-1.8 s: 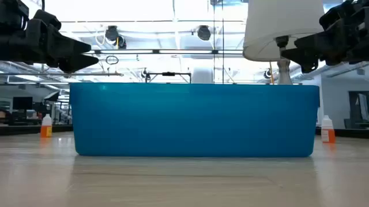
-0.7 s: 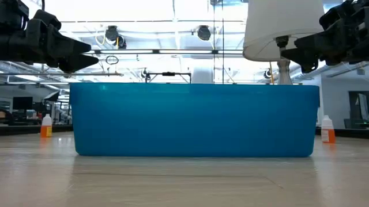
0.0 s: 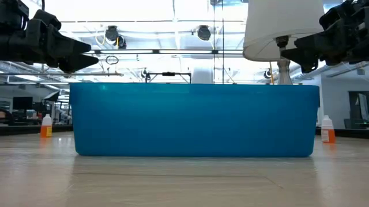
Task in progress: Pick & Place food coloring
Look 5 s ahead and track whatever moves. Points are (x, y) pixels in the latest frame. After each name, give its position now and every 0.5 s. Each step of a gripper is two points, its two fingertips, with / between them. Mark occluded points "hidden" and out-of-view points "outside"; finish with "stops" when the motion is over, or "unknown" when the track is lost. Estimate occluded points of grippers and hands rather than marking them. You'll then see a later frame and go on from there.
robot's right gripper: (291, 48)/(281, 57) (291, 48)/(281, 57) (291, 48)/(281, 57) (291, 48)/(281, 57) (291, 48)/(281, 57) (287, 45)/(280, 58) (291, 40)/(286, 54) (332, 93)/(331, 96) (326, 119)/(326, 116) (325, 127)/(325, 125) (326, 126)/(326, 125)

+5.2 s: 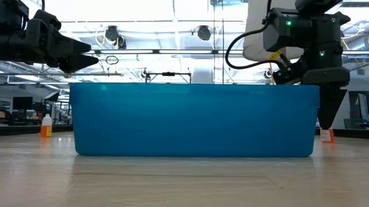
orange food coloring bottle: (327, 130) (293, 82) (247, 50) hidden hidden hidden hidden hidden hidden hidden hidden
robot's right gripper: (326, 126)/(325, 125) (303, 99)/(302, 100) (235, 23)/(234, 25) (248, 95)/(245, 96) (260, 130)/(257, 129) (256, 106)/(247, 108) (266, 56)/(266, 56) (283, 103)/(285, 100) (285, 125)/(288, 122) (282, 125)/(285, 122) (281, 123)/(282, 123)

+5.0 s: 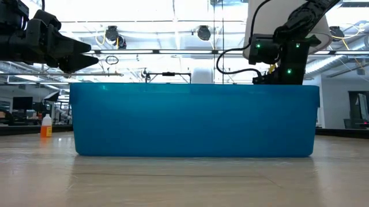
robot's right gripper: (281, 123)/(282, 123) (282, 113)/(282, 113) (260, 53)/(259, 55) (220, 59)/(218, 61) (240, 113)/(237, 113) (247, 116)/(237, 116) (244, 65)/(235, 71) (251, 48)/(250, 49) (260, 102)/(260, 101) (260, 118)/(260, 117) (260, 130)/(259, 128)

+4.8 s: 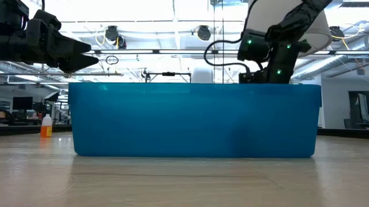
dark green food coloring bottle: hidden hidden hidden hidden hidden (232, 44) (257, 81) hidden hidden hidden hidden
robot's right gripper: (260, 127)/(259, 125) (263, 130)/(263, 128) (262, 129)/(262, 128) (261, 128)/(261, 128) (255, 104)/(255, 104) (229, 36)/(227, 39) (269, 89)/(264, 89) (254, 107)/(250, 107) (258, 131)/(254, 131) (264, 131)/(252, 130) (243, 44)/(237, 52)

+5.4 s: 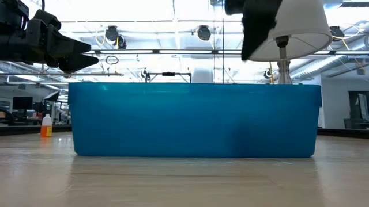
robot's right gripper: (243, 59)/(244, 61) (246, 115)/(251, 114) (250, 124)/(255, 122) (250, 121)/(256, 118) (248, 126)/(253, 123) (248, 125)/(251, 123) (247, 124)/(247, 124) (241, 114)/(241, 113) (238, 56)/(237, 57) (232, 80)/(231, 81) (222, 123)/(221, 123)

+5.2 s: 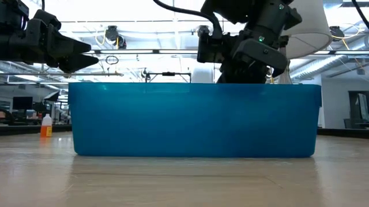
robot's right gripper: (222, 124)/(220, 124) (223, 88)/(221, 91) (234, 88)/(233, 89) (235, 114)/(235, 112) (234, 130)/(233, 127) (233, 130)/(232, 127) (232, 128)/(232, 128) (231, 102)/(231, 102) (244, 60)/(242, 61) (245, 109)/(244, 109) (245, 121)/(243, 120)

